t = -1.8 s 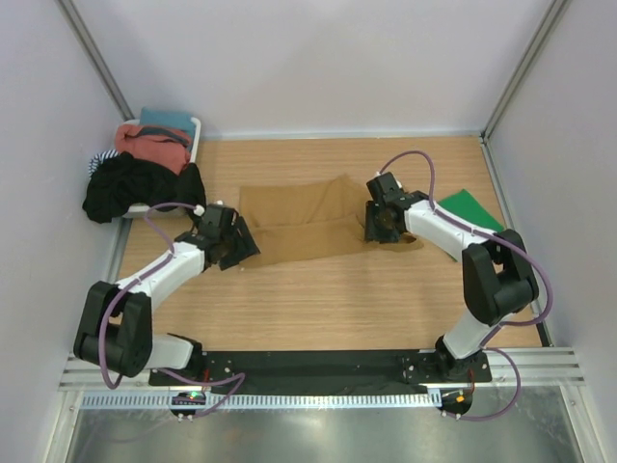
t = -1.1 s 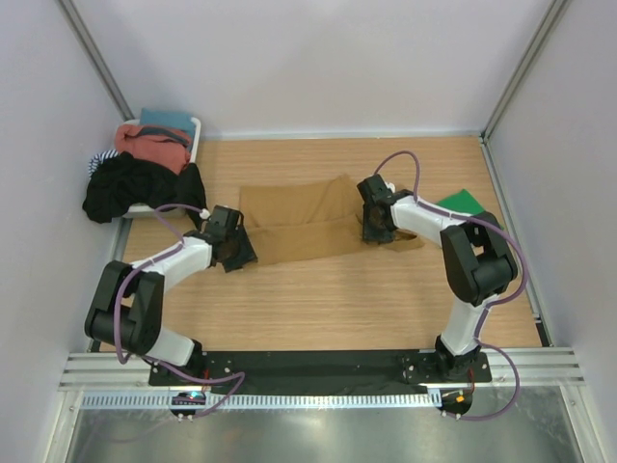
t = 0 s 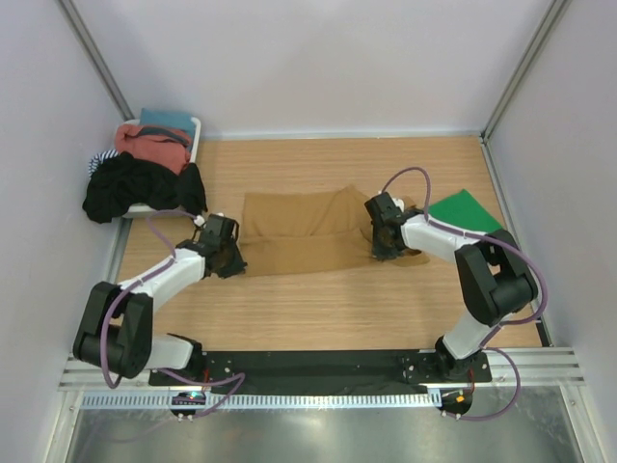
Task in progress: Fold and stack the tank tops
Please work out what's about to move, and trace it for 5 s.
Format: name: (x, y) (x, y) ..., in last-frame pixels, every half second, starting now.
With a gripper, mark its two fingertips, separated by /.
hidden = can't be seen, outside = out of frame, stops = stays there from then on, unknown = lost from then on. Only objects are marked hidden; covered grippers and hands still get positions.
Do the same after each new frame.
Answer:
robot's left gripper: (241, 270)/(243, 270) (222, 262)/(245, 251) (236, 208)/(257, 198) (242, 201)/(259, 193) (238, 201)/(252, 195) (242, 200)/(251, 196) (248, 195)/(251, 194) (249, 195)/(249, 195) (247, 192)/(247, 192) (245, 200)/(245, 200) (243, 216)/(243, 216)
robot's right gripper: (381, 259)/(381, 259) (368, 232)/(381, 233) (355, 192)/(368, 193) (354, 182)/(367, 184) (349, 189)/(355, 191) (349, 188)/(354, 189) (351, 187)/(352, 188) (351, 187)/(351, 187) (353, 184)/(353, 184) (357, 194)/(357, 194) (360, 209)/(360, 209)

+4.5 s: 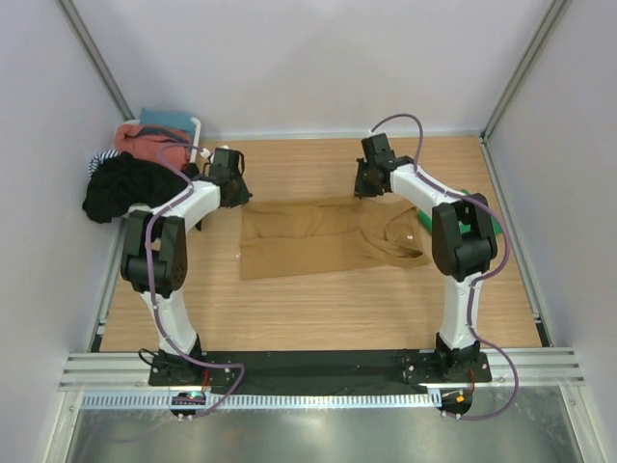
tan tank top: (329, 236) (330, 241) (330, 243) (330, 245) (330, 247) (331, 250) (330, 251) (330, 251) (329, 251) (330, 247) (332, 244)
robot's left gripper: (245, 200)/(245, 200) (242, 216)/(243, 216) (240, 222)/(240, 222) (241, 228)/(241, 228) (240, 234)/(240, 233) (240, 255)/(240, 255) (233, 264)/(242, 261) (221, 256)/(241, 247) (236, 245)/(254, 239) (250, 241)/(251, 241) (278, 283)/(278, 283)
robot's right gripper: (358, 194)/(358, 194) (360, 211)/(360, 211) (361, 217)/(361, 217) (365, 221)/(365, 221) (365, 230)/(365, 230) (370, 251)/(370, 251) (368, 256)/(376, 257) (372, 253)/(385, 256) (378, 274)/(390, 277) (381, 259)/(382, 259) (373, 219)/(374, 220)

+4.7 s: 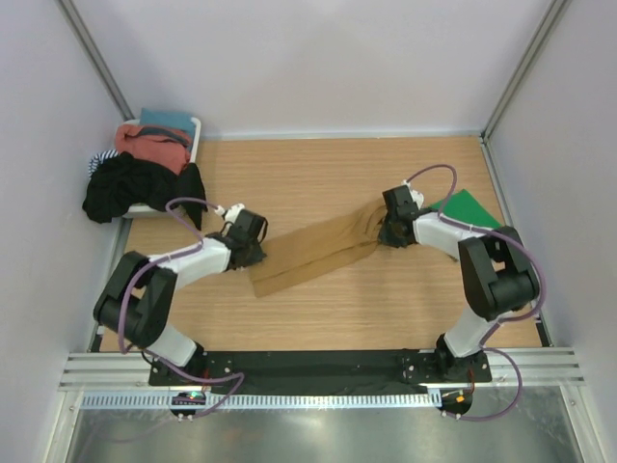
tan tank top: (333, 243) (331, 246) (326, 249) (320, 254) (316, 258) (318, 254) (327, 242) (334, 234) stops
robot's left gripper: (256, 258)/(256, 258) (306, 306)/(307, 306) (310, 319)/(333, 312) (290, 331)/(309, 326) (265, 334)/(294, 328) (255, 321)/(282, 314) (263, 307)/(290, 301) (271, 299)/(301, 293) (294, 306)/(319, 303) (308, 309)/(325, 307) (320, 308)/(320, 308)
robot's right gripper: (383, 242)/(384, 243) (359, 200)/(362, 201) (349, 189)/(357, 192) (357, 202)/(366, 205) (332, 258)/(341, 259) (332, 250)/(338, 251) (349, 234)/(353, 235) (357, 230)/(371, 233) (364, 289)/(377, 290) (361, 307)/(371, 307) (357, 310)/(370, 311)

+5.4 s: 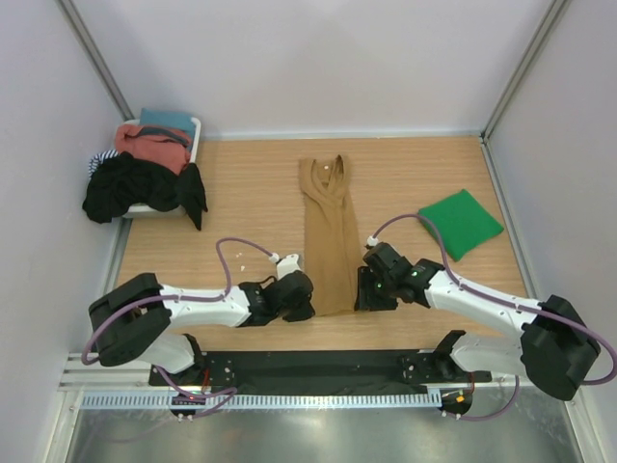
tan tank top: (330, 237) (330, 237) (330, 237) (328, 225) (328, 213) (328, 205) (329, 200) stops
robot's left gripper: (313, 311)/(313, 311) (306, 312)/(312, 311) (308, 311)/(309, 311) (309, 282)/(310, 282) (302, 235)/(302, 235) (305, 206)/(305, 206) (303, 199)/(303, 199) (303, 184)/(303, 184) (283, 179)/(304, 174) (297, 217)/(312, 214) (308, 234)/(319, 231)
robot's right gripper: (356, 308)/(369, 308) (356, 311)/(367, 312) (362, 312)/(362, 312) (352, 275)/(352, 275) (355, 226)/(355, 226) (349, 199)/(349, 199) (354, 188)/(354, 188) (351, 174)/(351, 174) (346, 175)/(362, 179) (353, 213)/(368, 216) (351, 224)/(360, 226)

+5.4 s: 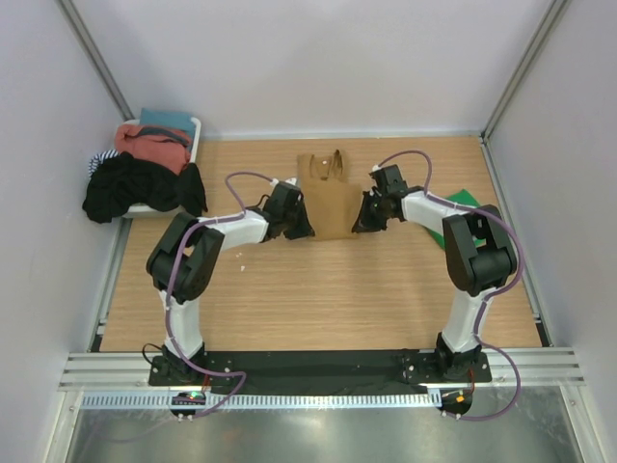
tan tank top: (329, 197) (324, 218) (318, 239) (316, 246) (316, 243) (315, 243) (313, 245) (307, 249) (306, 251) stops
robot's left gripper: (314, 234)/(314, 234) (303, 272)/(303, 272) (288, 288)/(288, 288) (288, 289)/(288, 289) (289, 287)/(290, 287) (289, 287)/(290, 287) (284, 287)/(292, 287) (275, 292)/(290, 291) (269, 294)/(281, 293) (276, 299)/(277, 298) (277, 300)/(286, 300)
robot's right gripper: (354, 231)/(354, 231) (356, 266)/(358, 266) (346, 260)/(346, 260) (301, 259)/(301, 259) (304, 253)/(304, 253) (307, 231)/(307, 231) (324, 226)/(334, 227) (329, 284)/(345, 282) (322, 301)/(333, 299) (327, 301)/(327, 301) (333, 302)/(333, 302)

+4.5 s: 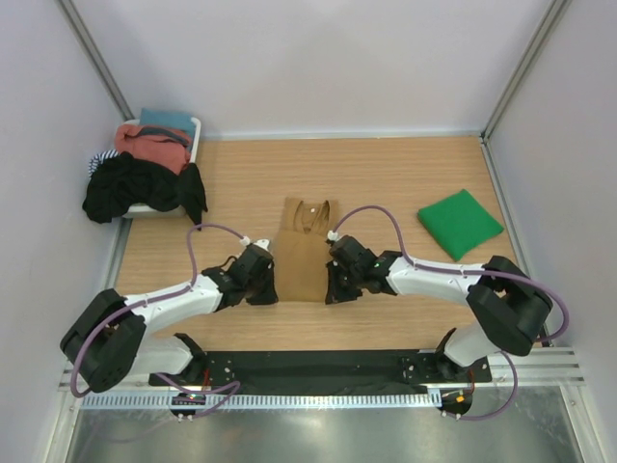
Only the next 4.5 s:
tan tank top: (306, 252) (309, 255) (312, 257) (313, 258) (315, 255) (316, 246) (314, 231) (315, 214) (319, 204) (319, 204)
robot's left gripper: (277, 299)/(277, 298) (277, 300)/(286, 300) (276, 304)/(289, 304) (288, 303)/(288, 303) (288, 306)/(288, 306) (294, 270)/(294, 270) (290, 232)/(290, 232) (289, 193)/(290, 193) (282, 182)/(304, 170) (303, 181)/(303, 181)
robot's right gripper: (327, 301)/(327, 301) (333, 302)/(333, 302) (337, 305)/(337, 305) (345, 305)/(345, 305) (352, 307)/(352, 307) (349, 259)/(349, 259) (349, 222)/(349, 222) (340, 184)/(340, 184) (342, 181)/(353, 184) (338, 194)/(338, 194)

